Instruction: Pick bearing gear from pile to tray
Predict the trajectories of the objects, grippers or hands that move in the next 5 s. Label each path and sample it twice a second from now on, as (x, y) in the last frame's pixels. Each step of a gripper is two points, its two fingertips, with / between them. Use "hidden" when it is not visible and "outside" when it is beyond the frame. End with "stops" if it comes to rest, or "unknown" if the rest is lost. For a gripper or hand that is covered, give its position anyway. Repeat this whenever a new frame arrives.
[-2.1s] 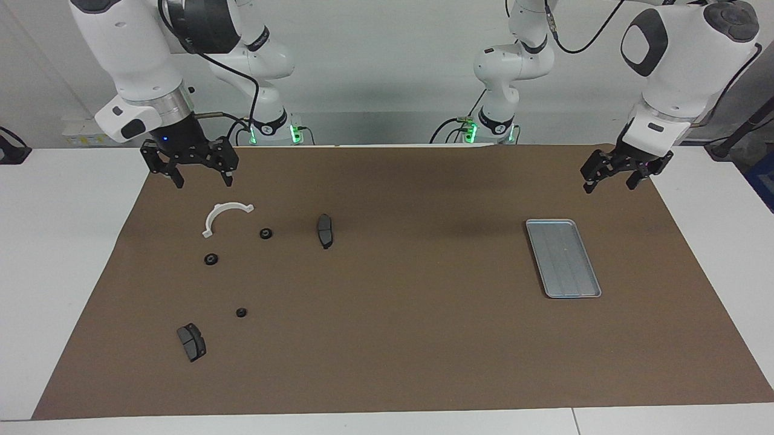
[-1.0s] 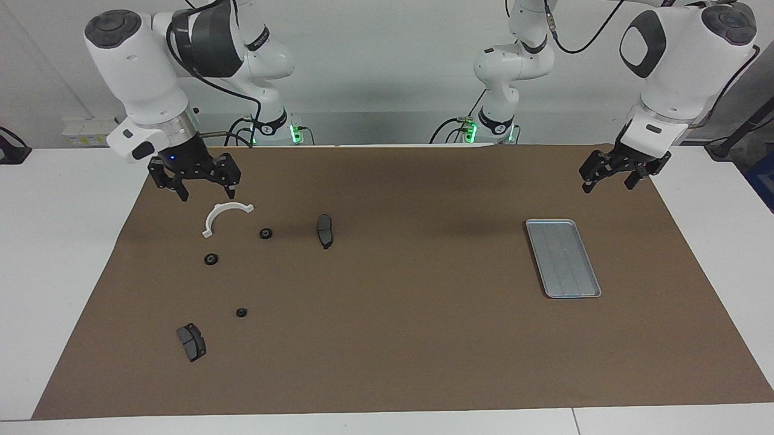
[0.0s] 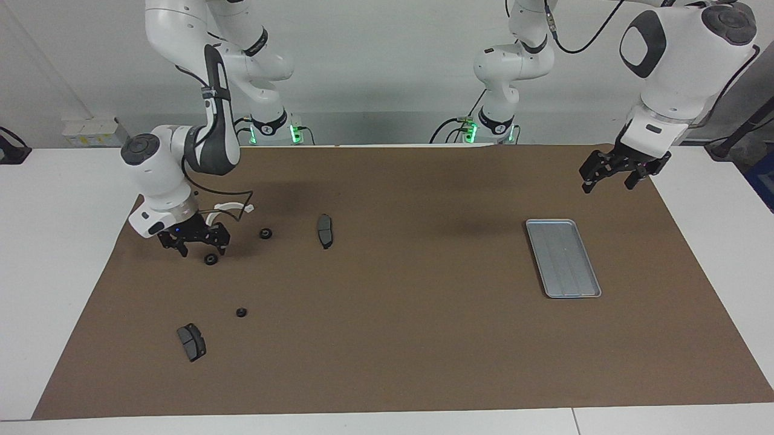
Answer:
black bearing gear: (210, 259) (210, 259) (210, 259) (220, 258) (266, 255) (348, 254) (395, 262) (407, 259) stops
robot's left gripper: (589, 189)/(629, 186) (589, 189)/(629, 185) (589, 189)/(629, 185) (589, 189)/(629, 185) (589, 189)/(629, 185) (589, 189)/(629, 186) (600, 194)/(638, 189) (569, 210)/(607, 205) (496, 243)/(532, 239) (423, 263)/(458, 262) (402, 273)/(434, 274)
robot's right gripper: (187, 255)/(222, 253) (192, 261)/(224, 260) (199, 262)/(217, 261) (204, 261)/(217, 260) (263, 257)/(276, 257) (343, 257)/(356, 258) (389, 265)/(402, 266) (400, 257)/(418, 258) (363, 262)/(398, 264) (303, 250)/(338, 253) (255, 254)/(287, 255)

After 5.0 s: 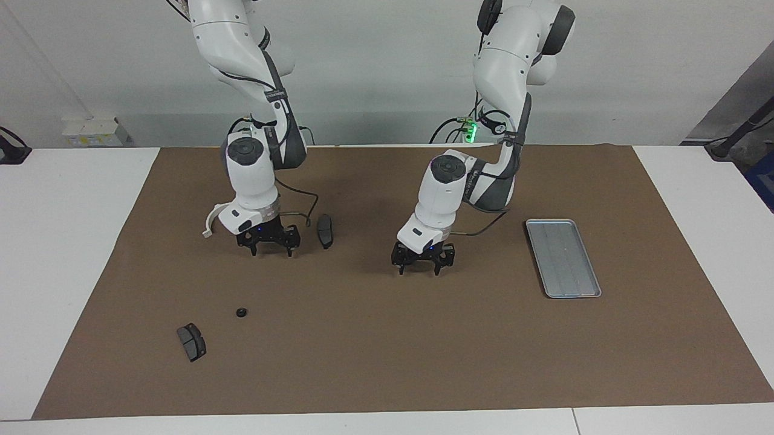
black bearing gear: (408, 259) (408, 259) (410, 259) (446, 270) (507, 271) (565, 256) stops
black bearing gear: hidden hidden (265, 233) (265, 233) (268, 235) (274, 239) (332, 246) (383, 256) (402, 258) stops
robot's left gripper: (402, 274)/(435, 274) (393, 261)/(424, 263) (402, 260)/(417, 260) (417, 265)/(430, 264) (546, 275)/(558, 272) (575, 256)/(588, 255) (563, 251)/(589, 251) (531, 263)/(564, 261) (470, 281)/(496, 275) (442, 292)/(464, 286) (400, 282)/(422, 280)
robot's right gripper: (256, 254)/(289, 255) (252, 248)/(283, 249) (255, 240)/(285, 238) (253, 237)/(279, 235) (261, 235)/(272, 234) (266, 240)/(278, 239) (324, 250)/(337, 250) (380, 258)/(392, 259) (398, 258)/(411, 259) (368, 265)/(402, 267) (282, 280)/(319, 280)

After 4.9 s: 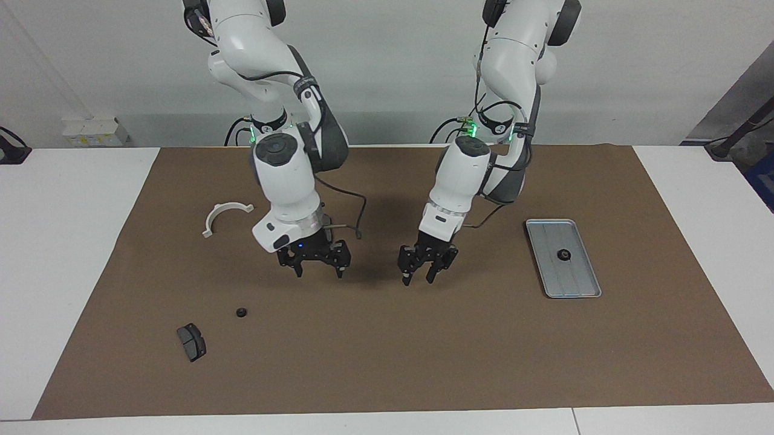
black bearing gear: (404, 260) (404, 260) (404, 260) (405, 259) (423, 267) (531, 272) (557, 246) (554, 241) stops
small black bearing gear: (241, 312) (241, 312) (241, 312) (241, 312) (241, 312) (255, 298) (349, 268) (398, 254) stops
robot's left gripper: (408, 285)/(430, 283) (399, 276)/(422, 275) (395, 267)/(415, 267) (398, 263)/(410, 264) (416, 270)/(429, 269) (531, 276)/(545, 275) (559, 254)/(572, 256) (546, 241)/(565, 244) (545, 247)/(580, 250) (490, 259)/(524, 258) (407, 259)/(440, 262)
robot's right gripper: (302, 275)/(339, 275) (224, 294)/(261, 296) (220, 313)/(254, 315) (226, 314)/(248, 315) (235, 314)/(244, 315) (250, 299)/(260, 300) (347, 270)/(356, 270) (396, 257)/(404, 257) (390, 257)/(410, 256) (339, 259)/(376, 262) (246, 247)/(285, 256)

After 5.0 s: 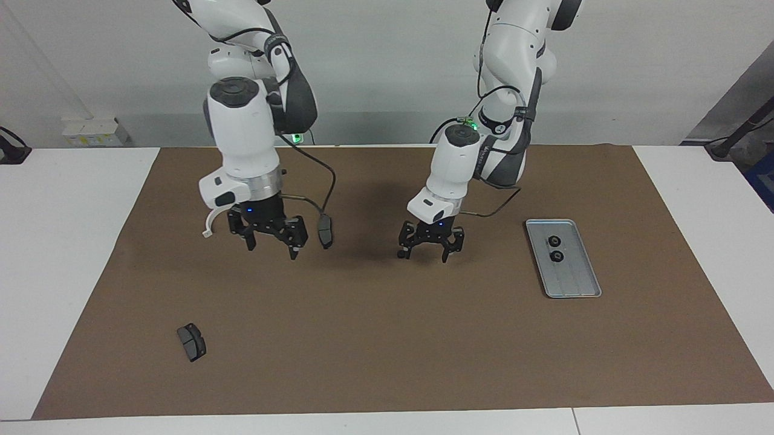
small black bearing gear: (400, 254) (400, 254) (400, 254) (410, 257) (446, 268) (522, 270) (568, 253) (577, 247) stops
robot's left gripper: (410, 259)/(443, 262) (391, 260)/(417, 264) (389, 258)/(410, 262) (395, 256)/(404, 257) (419, 264)/(427, 264) (534, 275)/(543, 273) (586, 257)/(595, 258) (574, 250)/(604, 253) (596, 229)/(635, 231) (611, 186)/(652, 187) (608, 182)/(650, 184)
robot's right gripper: (254, 248)/(293, 256) (166, 223)/(208, 231) (153, 183)/(195, 191) (160, 181)/(202, 188) (173, 181)/(215, 187) stops

